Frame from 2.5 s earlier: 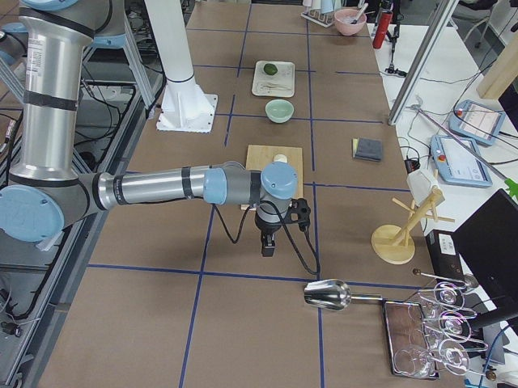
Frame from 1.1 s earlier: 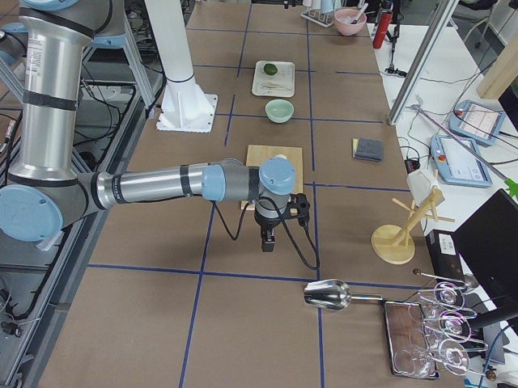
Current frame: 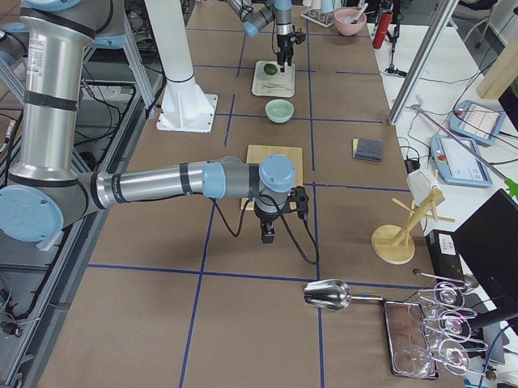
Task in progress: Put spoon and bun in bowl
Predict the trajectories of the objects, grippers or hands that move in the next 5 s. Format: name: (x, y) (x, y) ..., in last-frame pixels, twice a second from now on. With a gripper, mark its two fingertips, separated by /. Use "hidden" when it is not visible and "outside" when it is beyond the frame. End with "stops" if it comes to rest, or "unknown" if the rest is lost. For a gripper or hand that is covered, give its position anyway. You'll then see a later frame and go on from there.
white spoon: (277, 87) (277, 87) (277, 87) (277, 87) (277, 87) (277, 87) (280, 91) (283, 95) (286, 103) (288, 108) (288, 108)
left gripper: (268, 243)/(268, 239) (267, 245)/(267, 241) (266, 246)/(266, 242) (265, 247)/(265, 243) (266, 247)/(266, 243) (266, 246)/(266, 242) (266, 246)/(266, 242) (266, 245)/(266, 241) (266, 243)/(266, 239) (267, 237)/(267, 233) (272, 213)/(272, 209)
right gripper: (282, 72)/(290, 66) (280, 78)/(287, 72) (279, 83)/(283, 79) (278, 89)/(280, 85) (278, 88)/(280, 84) (279, 87)/(280, 84) (281, 91)/(282, 88) (283, 95)/(284, 92) (284, 99)/(285, 96) (286, 100)/(287, 97) (287, 89)/(289, 85)

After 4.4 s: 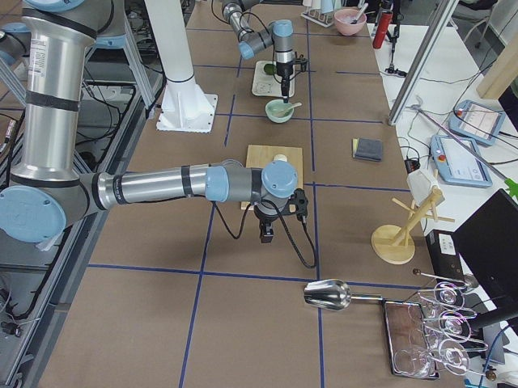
round white bun: (280, 160) (280, 160) (280, 160) (280, 160) (280, 160) (280, 160) (280, 160) (281, 150) (282, 136) (282, 121) (280, 117)
left gripper: (266, 242)/(266, 238) (271, 218)/(271, 214) (275, 194)/(275, 190) (278, 175)/(278, 172) (278, 163)/(278, 158) (277, 164)/(277, 158) (276, 167)/(277, 160) (276, 158)/(277, 150) (276, 142)/(278, 135) (277, 127)/(278, 121) (275, 121)/(277, 115)
right gripper: (286, 103)/(287, 99) (287, 92)/(288, 88) (288, 80)/(290, 76) (287, 73)/(291, 69) (286, 70)/(291, 65) (286, 70)/(291, 65) (286, 70)/(291, 65) (285, 68)/(290, 63) (284, 66)/(289, 61) stops

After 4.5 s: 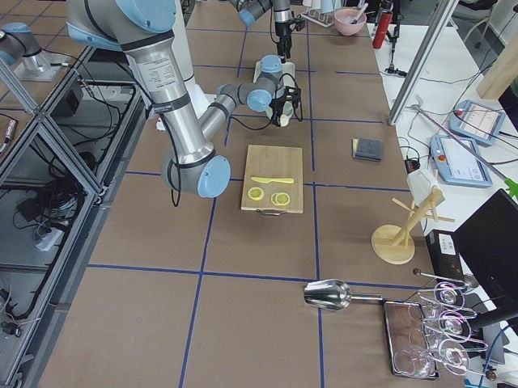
round white bun: (282, 120) (280, 117) (278, 114) (276, 112) hidden hidden hidden (276, 112) stops
left gripper: (277, 126)/(278, 120) (275, 121)/(276, 115) (273, 116)/(274, 110) (271, 118)/(273, 113) (272, 144)/(273, 139) (273, 169)/(273, 166) (272, 206)/(272, 202) (269, 247)/(269, 243) (267, 252)/(267, 248) (267, 256)/(267, 252) (271, 255)/(271, 251)

